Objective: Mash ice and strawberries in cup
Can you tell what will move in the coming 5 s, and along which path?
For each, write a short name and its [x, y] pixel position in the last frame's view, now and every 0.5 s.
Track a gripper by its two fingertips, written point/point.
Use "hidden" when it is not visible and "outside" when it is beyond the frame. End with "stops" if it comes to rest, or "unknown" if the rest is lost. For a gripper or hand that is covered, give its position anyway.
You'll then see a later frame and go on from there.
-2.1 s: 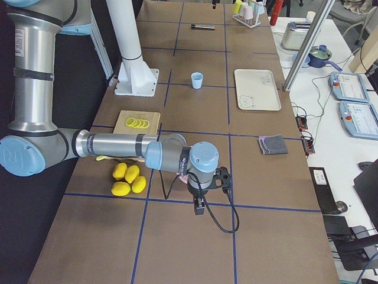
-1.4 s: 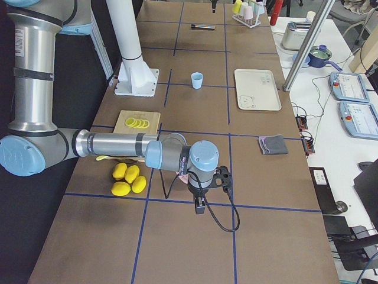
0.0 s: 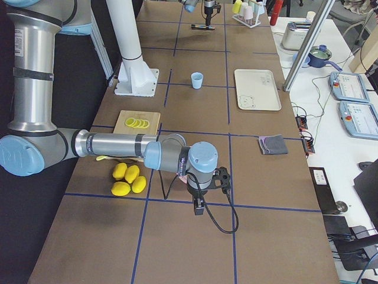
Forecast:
metal muddler with black tip: [203, 27] [205, 26] [208, 27] [213, 31] [217, 34] [213, 39] [207, 45] [201, 51] [198, 58] [196, 65] [195, 67]
robot's left gripper: [209, 26]/[207, 30] [209, 29]/[208, 30] [215, 28]/[214, 29] [228, 27]/[226, 28] [226, 33]/[223, 34] [218, 39]/[214, 40] [206, 42]/[201, 43] [203, 47]/[199, 48] [199, 55]/[195, 56] [198, 61]/[194, 62] [195, 64]/[191, 66]

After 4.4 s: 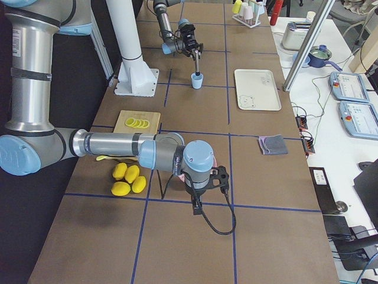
metal muddler with black tip: [197, 64] [196, 67] [194, 70] [195, 69] [198, 62] [199, 53] [200, 44] [206, 30] [213, 14] [211, 14] [208, 17]
robot's left gripper: [198, 59]/[194, 60] [196, 63]/[192, 65] [195, 66]/[190, 67] [195, 65]/[191, 66] [201, 60]/[196, 61] [201, 57]/[196, 58] [199, 53]/[195, 55] [210, 38]/[206, 40] [220, 19]/[218, 21] [218, 10]/[217, 12] [214, 13]/[214, 15]

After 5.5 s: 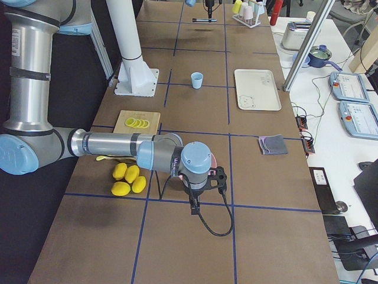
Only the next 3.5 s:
metal muddler with black tip: [204, 20] [203, 23] [202, 26] stops
robot's left gripper: [210, 22]/[210, 23] [206, 27]/[206, 29] [206, 25]/[205, 30] [209, 19]/[207, 23] [211, 3]/[209, 7] outside stops

